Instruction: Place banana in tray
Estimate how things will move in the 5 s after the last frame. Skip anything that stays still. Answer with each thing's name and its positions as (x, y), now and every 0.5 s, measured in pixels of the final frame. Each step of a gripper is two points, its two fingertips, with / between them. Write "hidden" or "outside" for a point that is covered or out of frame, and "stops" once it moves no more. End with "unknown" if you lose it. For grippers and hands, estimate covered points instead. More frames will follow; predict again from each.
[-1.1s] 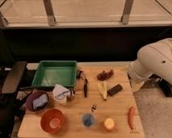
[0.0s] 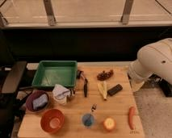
robot's right gripper: (132, 91)/(122, 72) (132, 91)/(122, 72) (132, 91)/(122, 72) (127, 88)/(112, 72) (119, 85)/(100, 78) (117, 84)/(99, 78) (116, 85)/(98, 81) (115, 87)/(97, 84) (113, 86)/(97, 82) stops

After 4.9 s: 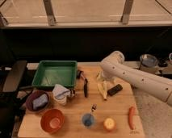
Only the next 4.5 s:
yellow banana: (103, 90) (103, 90) (103, 90) (103, 90) (102, 88) (96, 77) (88, 63) (71, 59) (55, 61) (54, 64)
robot's right gripper: (113, 85)/(97, 82) (110, 85)/(95, 82) (108, 86)/(94, 85) (105, 88)/(95, 87) (102, 87)/(100, 87) (101, 74)/(100, 74) (88, 61)/(87, 61) (72, 56)/(70, 56) (57, 58)/(51, 58) (62, 62)/(46, 61)

